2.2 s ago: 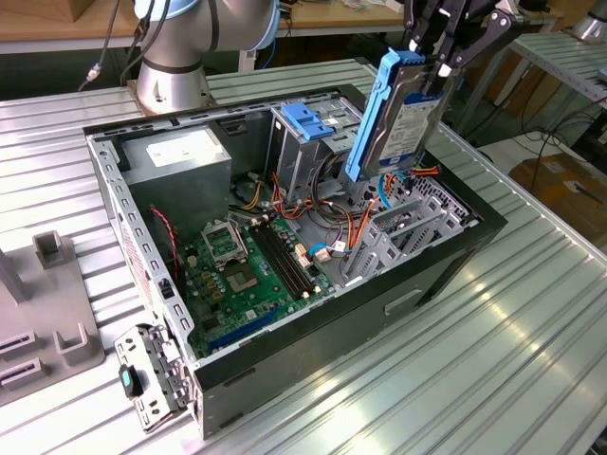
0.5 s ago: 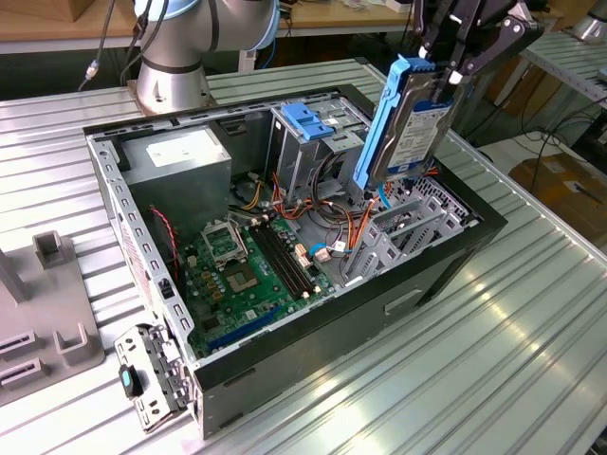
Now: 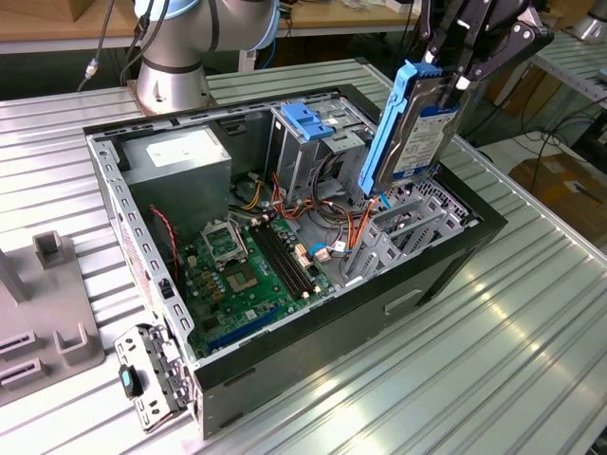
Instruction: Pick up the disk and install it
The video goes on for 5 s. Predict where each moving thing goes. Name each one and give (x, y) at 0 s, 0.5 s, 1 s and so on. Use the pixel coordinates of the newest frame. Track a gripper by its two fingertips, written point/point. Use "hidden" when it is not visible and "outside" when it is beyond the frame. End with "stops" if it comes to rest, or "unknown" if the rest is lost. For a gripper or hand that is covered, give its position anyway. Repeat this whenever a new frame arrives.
hard disk in blue caddy: (416, 131) (423, 136) (429, 142) (429, 142) (429, 142) (432, 145) (433, 147) (436, 152) (436, 158) stops
gripper: (431, 91)/(446, 104) (439, 98)/(455, 111) (443, 100)/(459, 114) (443, 101)/(459, 115) (443, 101)/(460, 115) (445, 103)/(462, 117) (447, 105)/(463, 119) (452, 106)/(468, 120) (450, 116)/(466, 129) stops

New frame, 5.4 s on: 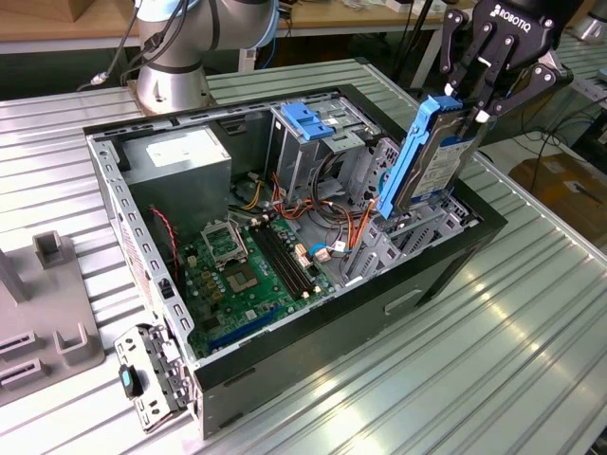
hard disk in blue caddy: (435, 160) (434, 163) (433, 165) (432, 167) (430, 169) (429, 171) stops
gripper: (449, 120)/(465, 133) (448, 122)/(463, 135) (446, 125)/(462, 139) (446, 127)/(461, 141) (444, 128)/(460, 142) (442, 132)/(457, 146) stops

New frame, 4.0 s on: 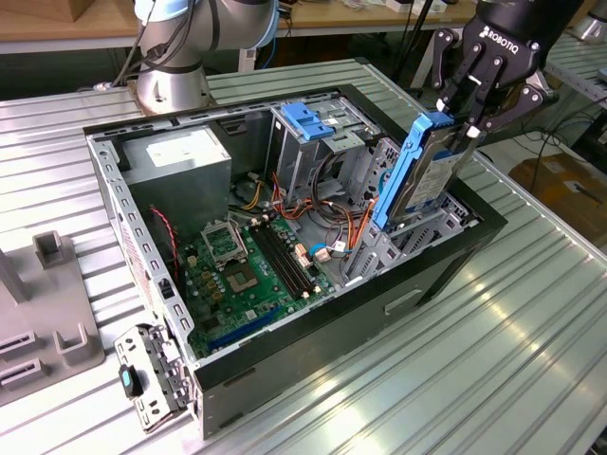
hard disk in blue caddy: (427, 173) (427, 173) (427, 173) (427, 174) (427, 175) (426, 176) (425, 177) (424, 180) (422, 183) (420, 188) (417, 194)
gripper: (442, 133)/(457, 147) (442, 133)/(457, 147) (442, 133)/(457, 147) (442, 134)/(458, 147) (441, 136)/(457, 149) (440, 136)/(456, 150) (438, 139)/(454, 153) (435, 145)/(450, 158) (435, 145)/(450, 158) (432, 150)/(447, 163) (428, 157)/(443, 171)

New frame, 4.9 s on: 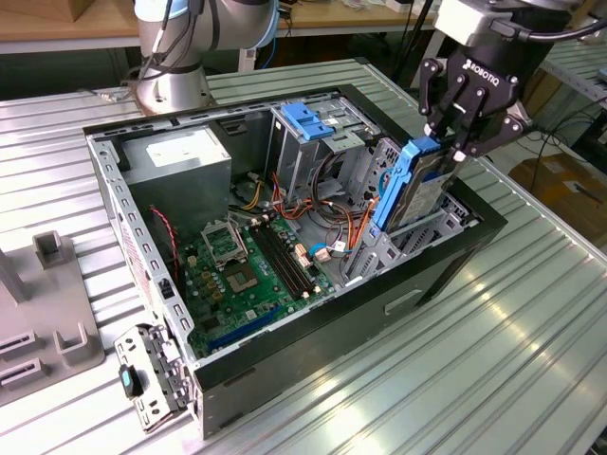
hard disk in blue caddy: (417, 192) (414, 198) (411, 204) (408, 210) (404, 216) (399, 226) (394, 236) stops
gripper: (429, 156)/(443, 169) (424, 163)/(439, 176) (420, 171)/(434, 184) (415, 179)/(429, 192) (415, 180)/(428, 193) (412, 179)/(430, 196) (409, 184)/(426, 201) stops

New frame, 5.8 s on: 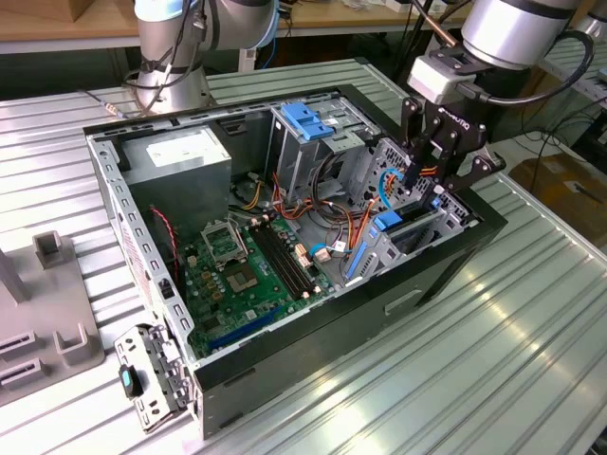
gripper: (411, 182)/(428, 199) (409, 179)/(425, 195) (405, 176)/(422, 192) (406, 174)/(423, 190) (411, 172)/(427, 188) (409, 175)/(426, 191) (409, 176)/(426, 192) (410, 176)/(425, 191) (415, 183)/(419, 186) stops

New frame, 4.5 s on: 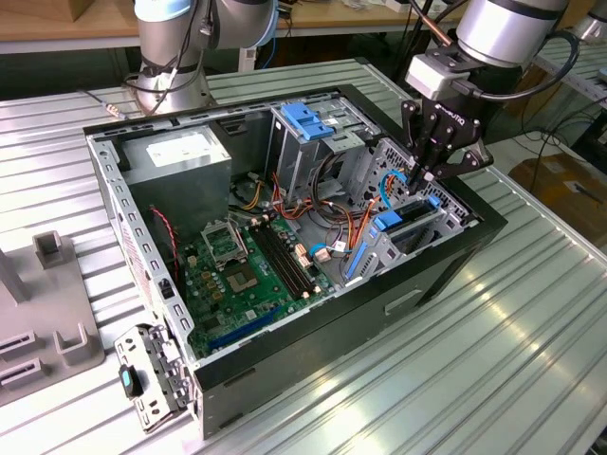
gripper: (415, 183)/(418, 186) (415, 183)/(418, 186) (415, 183)/(418, 186) (414, 185)/(417, 188) (413, 190)/(417, 193) (413, 193)/(417, 196) stops

